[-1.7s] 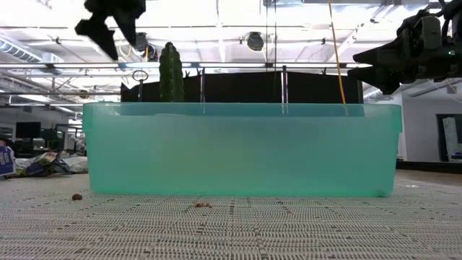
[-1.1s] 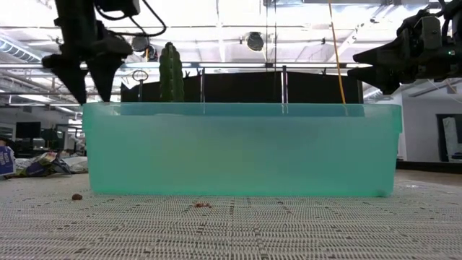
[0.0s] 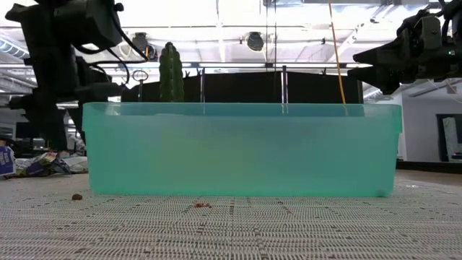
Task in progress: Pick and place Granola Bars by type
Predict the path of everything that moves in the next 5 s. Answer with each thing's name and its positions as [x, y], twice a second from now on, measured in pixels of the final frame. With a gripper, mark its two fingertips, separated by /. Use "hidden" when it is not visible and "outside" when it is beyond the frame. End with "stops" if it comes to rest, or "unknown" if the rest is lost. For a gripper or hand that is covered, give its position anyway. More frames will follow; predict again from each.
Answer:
green and purple granola bar: [77, 165] [77, 165] [77, 165] [76, 162] [74, 154] [68, 132] [76, 79] [95, 26] [139, 12] [167, 21] [167, 53]
left gripper: [64, 155]/[91, 152] [64, 159]/[90, 158] [64, 163]/[90, 165] [64, 163]/[86, 165] [66, 155]/[78, 156] [69, 134]/[78, 136] [73, 80]/[81, 83] [86, 14]/[97, 17] outside [165, 7]/[175, 9] [161, 44]/[171, 45]

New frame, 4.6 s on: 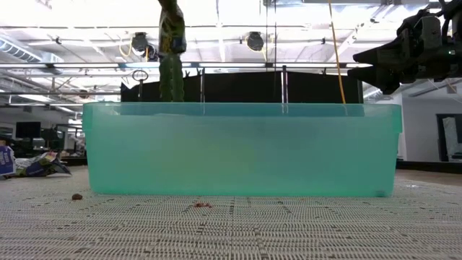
green and purple granola bar: [171, 24] [165, 60] [160, 97] [160, 136] [159, 160] stops
left gripper: [165, 7]/[175, 9] [160, 54]/[170, 54] [154, 100]/[164, 99] [157, 148]/[167, 147] [159, 172]/[169, 170] [155, 172]/[184, 166] [152, 154]/[201, 145] [162, 112]/[212, 94] outside [91, 13]/[125, 25] [44, 74]/[88, 78]

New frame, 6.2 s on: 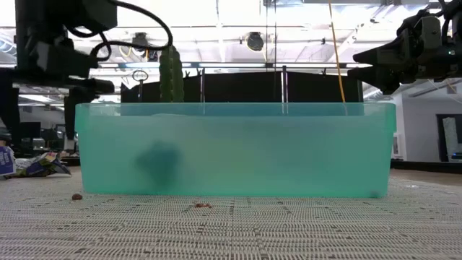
green and purple granola bar: [41, 165] [41, 165] [41, 165] [41, 165] [41, 165] [54, 140] [93, 81] [131, 7] [148, 12] [166, 73] [185, 128]
left gripper: [17, 147]/[70, 140] [6, 162]/[61, 157] [7, 172]/[65, 165] [22, 174]/[64, 166] [35, 173]/[53, 166] [58, 146]/[67, 140] [110, 81]/[115, 73] outside [154, 6]/[165, 4] [173, 74]/[185, 71] [188, 124]/[199, 122]

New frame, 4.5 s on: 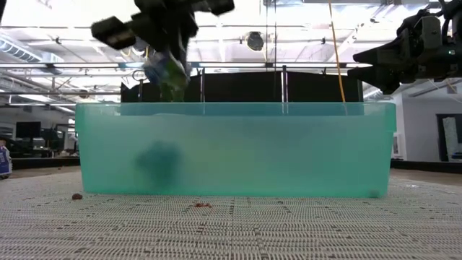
green and purple granola bar: [166, 73] [185, 128] [200, 173] [203, 176] stops
left gripper: [173, 74]/[185, 71] [188, 124]/[199, 122] [198, 165]/[214, 162] [186, 165]/[230, 158] [178, 149]/[242, 135] [180, 94]/[231, 72] [178, 58]/[218, 25] outside outside outside [0, 63]/[26, 68]

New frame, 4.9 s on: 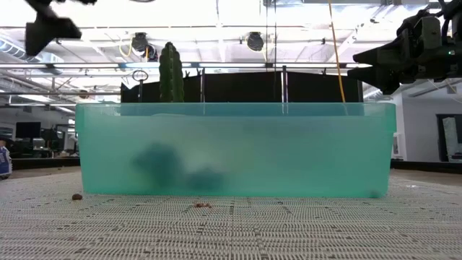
blue and purple granola bar: [1, 162] [1, 162] [1, 162] [3, 162] [9, 163] [21, 137] hidden hidden hidden hidden hidden
left gripper: [0, 51]/[30, 57] [0, 115]/[10, 114] [0, 158]/[1, 152] [0, 172]/[2, 164] [0, 173]/[7, 166] [9, 150]/[19, 143] outside outside outside outside outside

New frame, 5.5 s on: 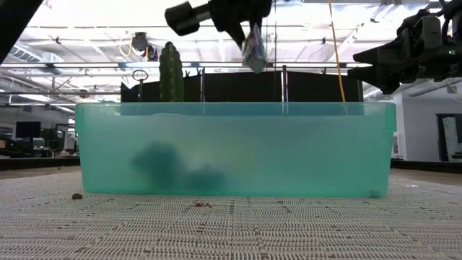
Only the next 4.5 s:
blue and purple granola bar: [254, 48] [245, 109] [241, 157] [243, 168] [244, 171] stops
left gripper: [245, 52]/[258, 45] [241, 106]/[252, 103] [236, 153]/[247, 150] [226, 153]/[258, 144] [213, 143]/[273, 125] [223, 78]/[269, 38] outside outside [104, 80]/[108, 77] [107, 100]/[112, 98]

